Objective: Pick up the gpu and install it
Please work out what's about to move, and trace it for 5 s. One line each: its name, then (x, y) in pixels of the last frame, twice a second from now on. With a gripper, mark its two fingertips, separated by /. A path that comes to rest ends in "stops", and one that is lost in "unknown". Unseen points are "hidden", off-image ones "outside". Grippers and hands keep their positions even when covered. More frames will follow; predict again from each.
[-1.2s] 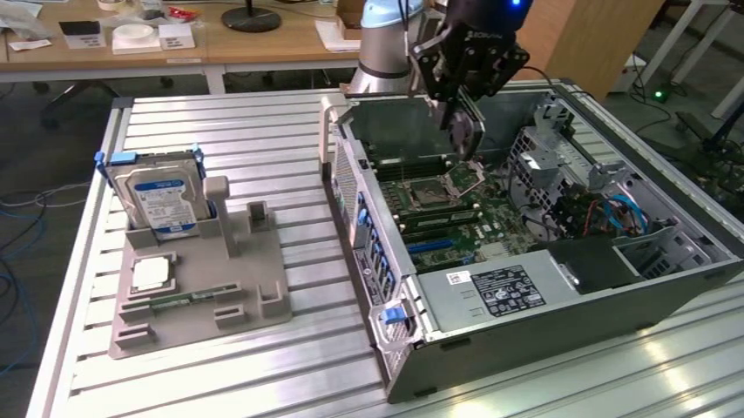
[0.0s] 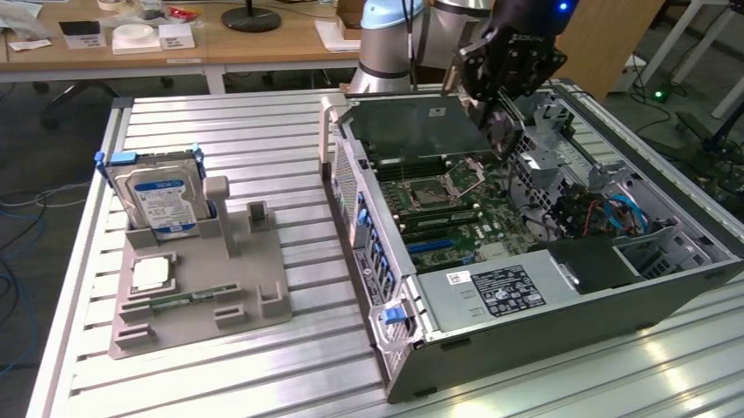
graphics card: (492, 115) (507, 114) (515, 113) stops
gripper: (488, 122)/(475, 123) (503, 122)/(490, 123) (516, 121)/(504, 122) stops

